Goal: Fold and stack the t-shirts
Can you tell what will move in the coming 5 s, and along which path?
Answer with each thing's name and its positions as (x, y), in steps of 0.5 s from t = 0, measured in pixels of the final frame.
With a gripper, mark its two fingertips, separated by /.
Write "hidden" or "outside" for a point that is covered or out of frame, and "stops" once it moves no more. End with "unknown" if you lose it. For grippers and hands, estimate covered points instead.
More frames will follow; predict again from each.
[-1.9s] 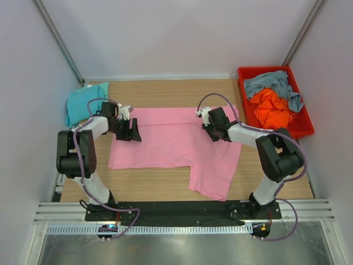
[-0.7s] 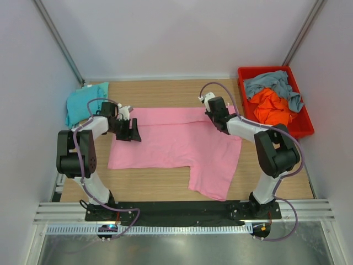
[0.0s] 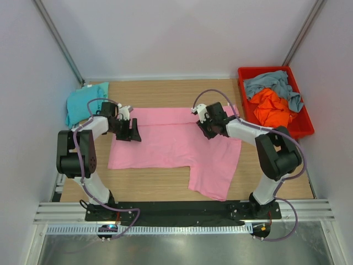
robot's right gripper: (205, 135)/(208, 132) (208, 127)/(211, 125) (210, 124)/(214, 121) (213, 124)/(216, 121) (213, 122)/(216, 120) (213, 119)/(214, 119) (212, 121)/(212, 121) (205, 124)/(205, 124) (205, 127)/(210, 124) (225, 130)/(228, 130) (226, 132)/(229, 131)

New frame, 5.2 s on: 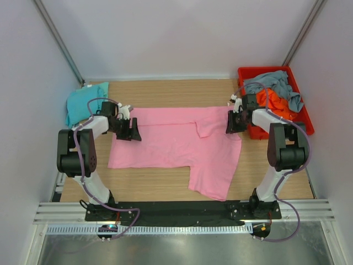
robot's left gripper: (132, 140)/(141, 140) (132, 140)/(141, 140) (132, 140)/(141, 140) (132, 140)/(141, 140) (132, 140)/(141, 140) (132, 140)/(141, 140) (132, 140)/(141, 140) (132, 140)/(141, 139) (132, 140)/(141, 139) (130, 137)/(140, 137) (127, 119)/(137, 119)
robot's right gripper: (227, 132)/(230, 132) (227, 133)/(231, 133) (230, 133)/(230, 133) (231, 131)/(235, 131) (229, 135)/(233, 135) (229, 133)/(232, 133) (231, 132)/(231, 132) (231, 133)/(231, 133) (230, 136)/(232, 136) (228, 130)/(234, 130) (223, 122)/(228, 122)

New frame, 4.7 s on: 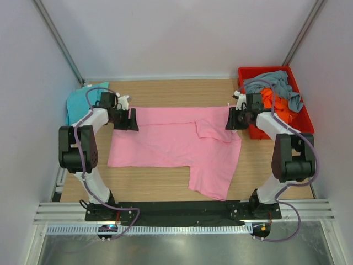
pink t-shirt: (181, 145) (181, 145) (182, 137) (182, 134) stops
robot's left gripper: (128, 130)/(138, 130) (126, 118)/(137, 118) (126, 112)/(136, 111) (126, 106)/(137, 105) (114, 81)/(131, 83) (121, 129)/(135, 129) (111, 138)/(127, 140) (109, 139)/(125, 140) stops
robot's right gripper: (226, 128)/(231, 127) (223, 121)/(228, 120) (223, 113)/(228, 113) (223, 108)/(228, 108) (232, 103)/(249, 97) (232, 158)/(241, 146) (229, 176)/(231, 167) (224, 187)/(223, 176) (224, 181)/(224, 175) (225, 184)/(225, 177) (224, 185)/(224, 180)

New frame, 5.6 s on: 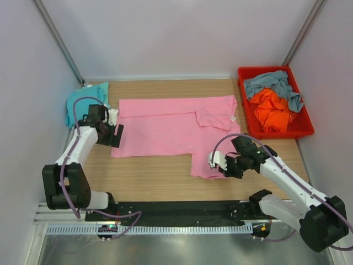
pink t-shirt: (181, 132) (181, 131) (181, 131) (181, 130) (181, 129) (178, 125) (176, 119) (177, 116) stops
robot's left gripper: (103, 144)/(118, 146) (106, 155)/(116, 156) (112, 158)/(117, 158) (114, 158)/(114, 158) (110, 149)/(110, 149) (110, 140)/(110, 140) (109, 124)/(109, 124) (114, 110)/(114, 110) (115, 110)/(115, 110) (115, 110)/(115, 110) (113, 108)/(115, 108)
robot's right gripper: (224, 175)/(224, 175) (224, 173)/(224, 173) (224, 172)/(224, 172) (224, 172)/(224, 172) (227, 160)/(227, 160) (227, 131)/(227, 131) (224, 101)/(224, 101) (224, 90)/(224, 90) (219, 88)/(219, 88) (220, 86)/(220, 86) (219, 84)/(222, 82)

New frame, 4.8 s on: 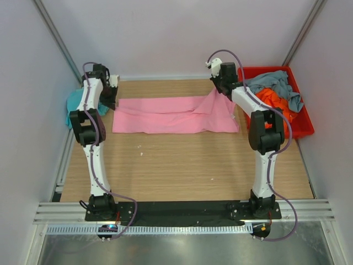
robot's left gripper: (115, 109)/(115, 109) (111, 114)/(117, 114) (132, 118)/(138, 119) (130, 122)/(136, 123) (130, 123)/(136, 123) (130, 123)/(136, 123) (128, 125)/(135, 127) (125, 119)/(134, 121) (125, 130)/(134, 132) (127, 146)/(136, 151) (127, 148)/(135, 156)
robot's right gripper: (220, 84)/(220, 84) (219, 88)/(227, 85) (207, 104)/(212, 103) (206, 109)/(210, 108) (206, 114)/(211, 114) (207, 111)/(208, 111) (199, 94)/(207, 92) (208, 108)/(217, 106) (208, 109)/(216, 108) (204, 98)/(212, 97) (210, 101)/(219, 100)

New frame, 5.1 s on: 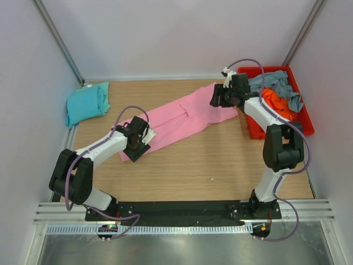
pink t-shirt: (176, 120) (176, 120) (175, 121) (172, 131) (174, 136) (178, 136) (181, 136) stops
robot's left gripper: (126, 152)/(133, 159) (123, 159)/(126, 162) (131, 170)/(131, 170) (155, 187)/(155, 187) (175, 193)/(175, 193) (187, 191)/(187, 191) (200, 183)/(199, 195) (186, 150)/(194, 170) (146, 168)/(159, 163) (152, 175)/(160, 169) (157, 182)/(162, 178)
robot's right gripper: (210, 103)/(219, 103) (210, 114)/(218, 114) (208, 114)/(216, 114) (199, 105)/(207, 104) (193, 102)/(201, 102) (191, 98)/(199, 97) (200, 93)/(208, 93) (221, 95)/(232, 95) (212, 158)/(219, 165) (208, 174)/(215, 181) (201, 179)/(207, 183)

